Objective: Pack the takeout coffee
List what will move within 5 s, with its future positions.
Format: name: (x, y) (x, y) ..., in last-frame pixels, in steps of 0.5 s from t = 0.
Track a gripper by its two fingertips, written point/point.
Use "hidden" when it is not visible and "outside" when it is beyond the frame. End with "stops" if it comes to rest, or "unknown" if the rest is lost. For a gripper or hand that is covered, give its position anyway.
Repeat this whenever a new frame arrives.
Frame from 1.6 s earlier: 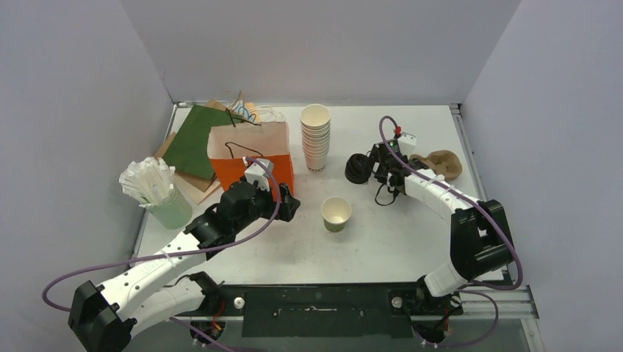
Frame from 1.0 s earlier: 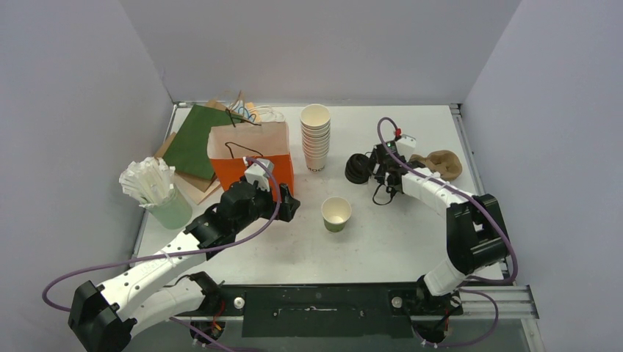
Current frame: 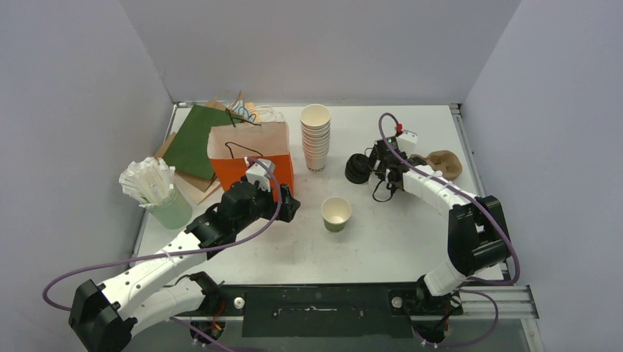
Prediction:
white plastic lid: (383, 185) (377, 180) (371, 176) (360, 180) (346, 195) (336, 209) stops
left gripper: (299, 204)/(288, 187) (300, 205)/(289, 187) (301, 206)/(289, 187) (305, 208)/(291, 190) (309, 210)/(293, 192) (311, 211)/(293, 192) stops
right gripper: (372, 174)/(389, 185) (366, 173)/(385, 181) (360, 172)/(381, 178) (349, 178)/(373, 182) (333, 197)/(353, 198) (323, 214)/(344, 212) stops

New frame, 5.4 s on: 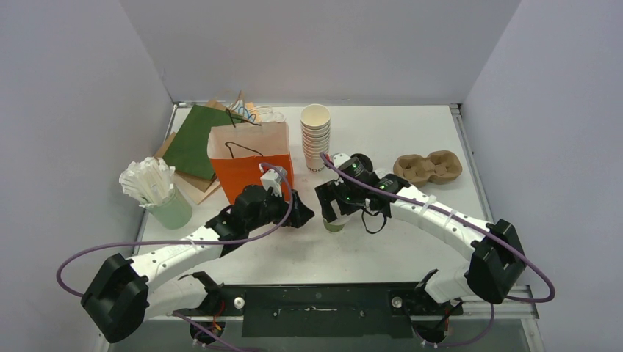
left gripper: (314, 214)/(298, 193) (316, 205)/(302, 186) (319, 201)/(308, 182) (322, 202)/(311, 184) (325, 202)/(313, 185) (328, 200)/(314, 184) (327, 198)/(314, 182) (328, 200)/(315, 184) (326, 202)/(315, 187) stops
right gripper: (327, 220)/(347, 213) (327, 219)/(347, 213) (326, 219)/(346, 213) (329, 217)/(349, 211) (335, 212)/(355, 208) (345, 207)/(360, 207) (346, 204)/(356, 211) stops

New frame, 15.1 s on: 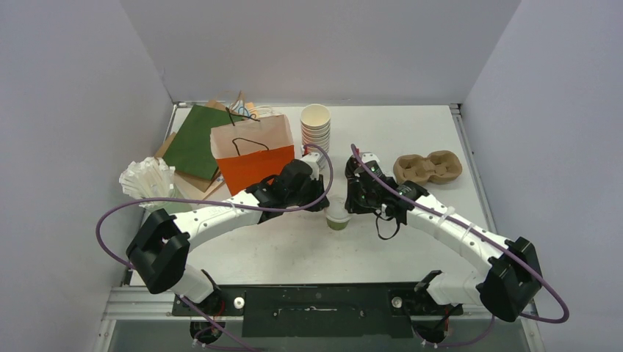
left gripper: (329, 204)/(324, 192) (329, 204)/(324, 192) (329, 204)/(324, 192) (330, 203)/(324, 191) (330, 203)/(322, 190) (330, 202)/(321, 190) (333, 201)/(327, 188) (333, 201)/(328, 188) (327, 208)/(320, 196) (323, 218)/(314, 207) (325, 213)/(314, 202)
right gripper: (346, 207)/(352, 213) (344, 207)/(350, 215) (344, 208)/(350, 216) (344, 208)/(350, 217) (344, 208)/(350, 216) (344, 207)/(350, 215) (342, 208)/(348, 215) (343, 206)/(349, 212) (346, 197)/(352, 204) (342, 191)/(352, 198) (336, 195)/(350, 201)

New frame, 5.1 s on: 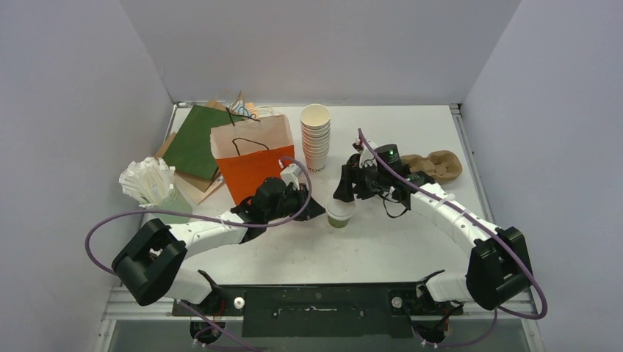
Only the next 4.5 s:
left gripper: (325, 211)/(314, 200) (325, 208)/(316, 198) (325, 206)/(317, 196) (326, 203)/(318, 194) (327, 202)/(319, 193) (330, 204)/(321, 196) (332, 205)/(324, 198) (334, 206)/(327, 201) stops
right gripper: (334, 196)/(349, 202) (338, 205)/(354, 210) (336, 210)/(353, 209) (334, 214)/(352, 209) (334, 217)/(351, 207) (338, 212)/(355, 203) (340, 208)/(357, 200) (342, 206)/(359, 198) (346, 201)/(361, 195) (347, 203)/(362, 198)

